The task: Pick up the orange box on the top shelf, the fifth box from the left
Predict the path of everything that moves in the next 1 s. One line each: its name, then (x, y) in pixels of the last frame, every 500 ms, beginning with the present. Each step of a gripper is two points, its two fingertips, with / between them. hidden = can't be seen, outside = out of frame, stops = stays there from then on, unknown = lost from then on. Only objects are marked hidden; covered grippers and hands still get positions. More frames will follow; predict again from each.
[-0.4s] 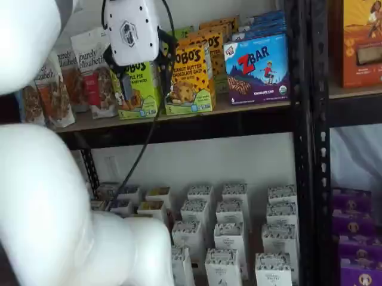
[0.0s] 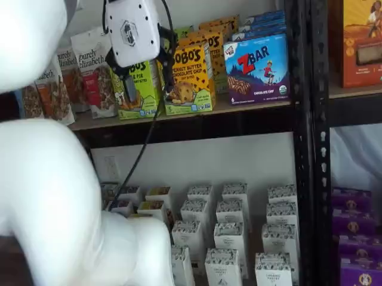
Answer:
gripper: (136, 97)/(171, 89) (139, 94)/(172, 86) (143, 81)/(174, 75)

